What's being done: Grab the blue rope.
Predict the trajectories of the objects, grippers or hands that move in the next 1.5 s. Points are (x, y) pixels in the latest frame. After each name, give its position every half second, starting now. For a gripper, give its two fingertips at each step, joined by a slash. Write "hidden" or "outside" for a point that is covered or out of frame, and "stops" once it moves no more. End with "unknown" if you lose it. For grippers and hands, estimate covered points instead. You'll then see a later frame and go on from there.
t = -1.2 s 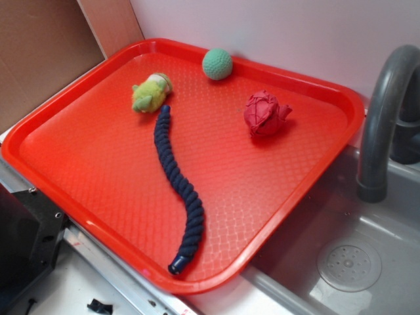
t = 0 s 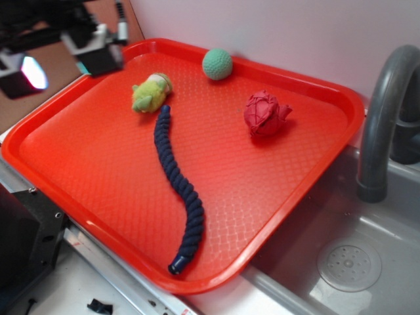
robot's right gripper: (47, 88)/(109, 71) (121, 134)/(177, 113) (145, 168)/(196, 151) (157, 175)/(196, 161)

